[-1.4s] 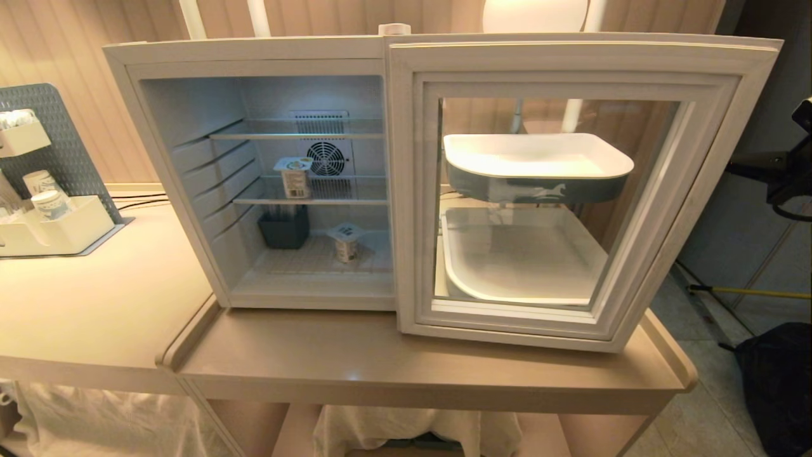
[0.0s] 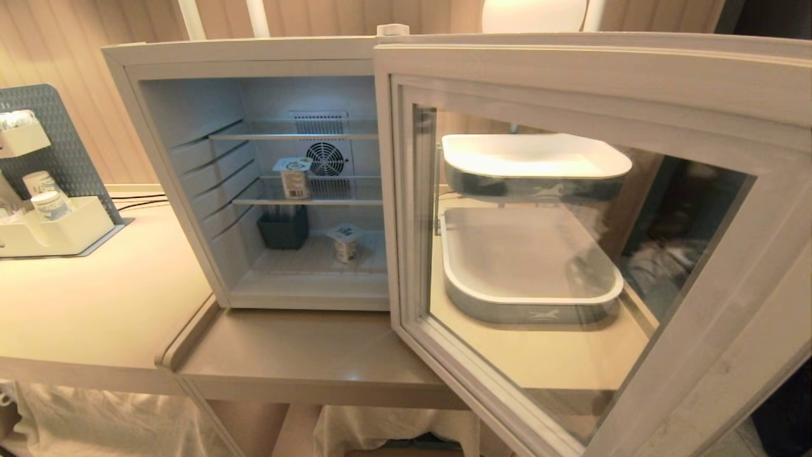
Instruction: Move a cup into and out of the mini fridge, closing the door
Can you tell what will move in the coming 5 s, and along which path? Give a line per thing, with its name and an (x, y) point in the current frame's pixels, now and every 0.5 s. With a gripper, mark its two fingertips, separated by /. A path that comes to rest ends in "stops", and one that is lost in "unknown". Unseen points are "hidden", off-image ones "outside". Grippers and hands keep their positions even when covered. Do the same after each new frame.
mini fridge door with glass window: (577, 254) (445, 257) (313, 259) (252, 253) (240, 240) (241, 226) (251, 210) (261, 195) stops
robot's right gripper: (726, 274)/(725, 275) outside (570, 216)/(570, 217) (421, 235)/(422, 235) (363, 252)/(365, 252) (323, 264)/(325, 263) (316, 269)/(318, 269) (339, 259)/(341, 259) (548, 180)/(549, 180) outside outside

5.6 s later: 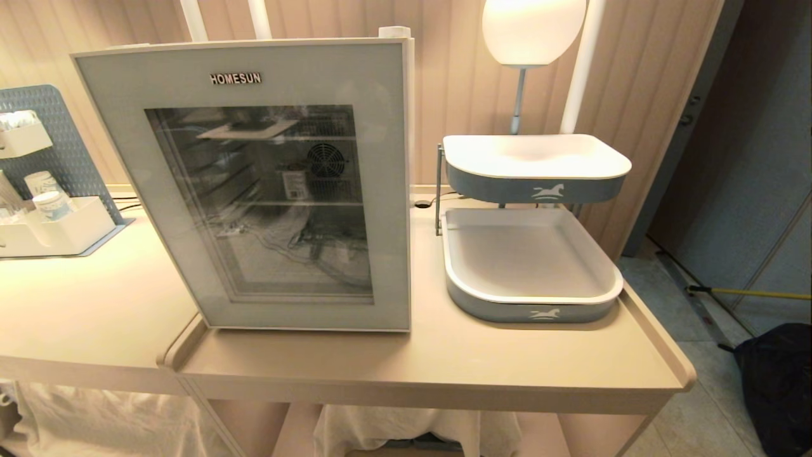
mini fridge door with glass window: (263, 192) (263, 192) (279, 191) (339, 190) (382, 189) (426, 188) (458, 187) stops
white yogurt cup: (294, 178) (294, 178) (306, 178) (346, 179) (378, 177) (409, 176) (433, 175) stops
robot's left gripper: outside outside outside outside outside outside outside outside (54, 165)/(96, 157) (225, 183)/(242, 179) (298, 212)/(302, 218)

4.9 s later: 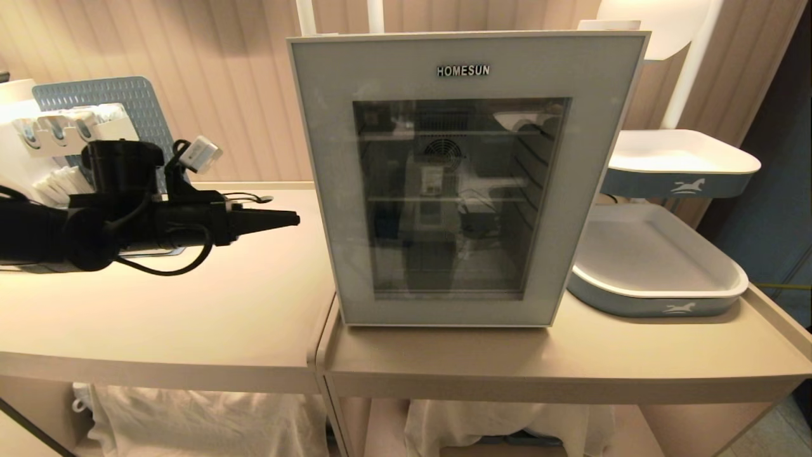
mini fridge door with glass window: (458, 187) (458, 187) (459, 185) (455, 202) (506, 220) (583, 240) (660, 260) stops
robot's left gripper: (291, 210)/(295, 214) (330, 218)/(335, 230) (341, 226)/(345, 238) (329, 231)/(326, 249) (302, 267)/(231, 353) outside outside stops

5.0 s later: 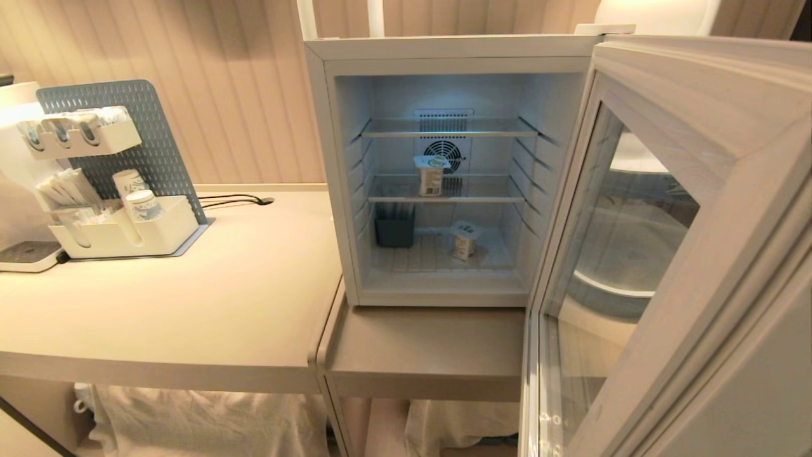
mini fridge door with glass window: (660, 260) (660, 260) (645, 255) (593, 236) (605, 215) (646, 203) (695, 201) (735, 201) (756, 207) (769, 224) (783, 265)
white yogurt cup: (433, 175) (433, 175) (432, 171) (429, 160) (451, 149) (482, 144) (521, 142) (562, 141) (585, 141) (601, 147) (626, 161)

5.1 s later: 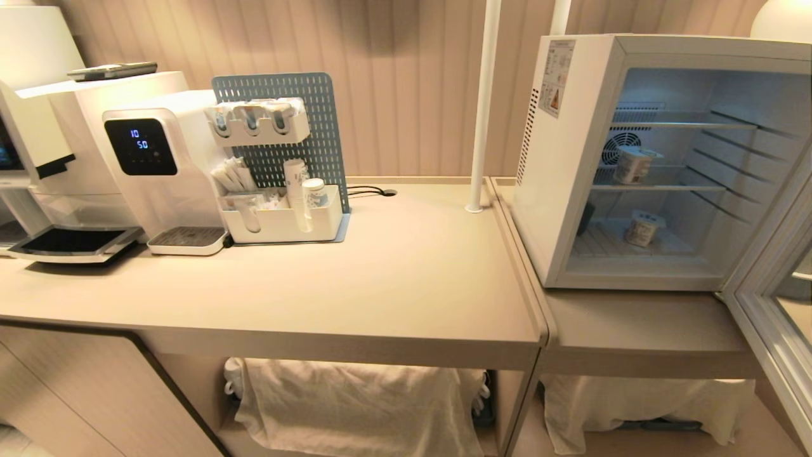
mini fridge door with glass window: (787, 277) (793, 316) (794, 324) stops
white yogurt cup: (633, 165) (657, 177) stops
robot's right gripper: outside outside outside (784, 326)/(784, 325) (615, 268)/(637, 265) (626, 227)/(671, 230) (654, 222)/(709, 226) (656, 214)/(719, 217) (646, 209)/(710, 213) (630, 205)/(690, 209) (626, 203)/(684, 207)

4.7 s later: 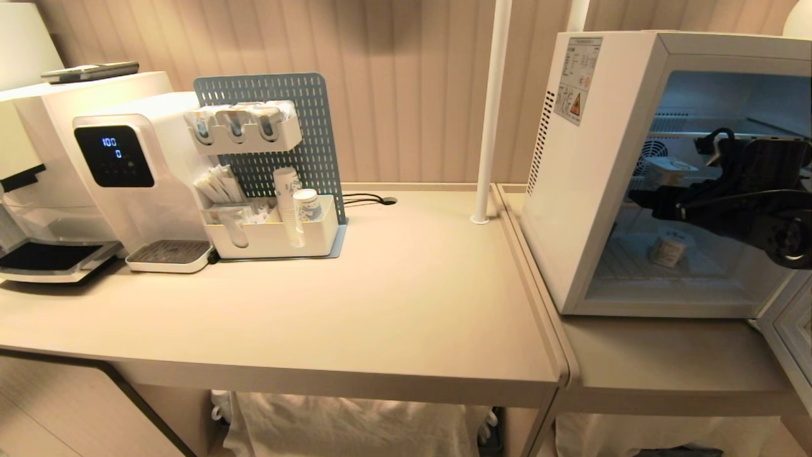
white yogurt cup: (662, 179) (663, 179) (664, 179) (668, 184) (672, 189) (681, 191) (713, 190) (740, 201) hidden hidden hidden
robot's right gripper: (628, 205)/(687, 209) (627, 201)/(685, 206) (626, 202)/(683, 206) (629, 210)/(669, 213) (633, 215)/(659, 217) (649, 216)/(674, 218) (676, 219)/(704, 220) (714, 244)/(745, 244) outside outside outside

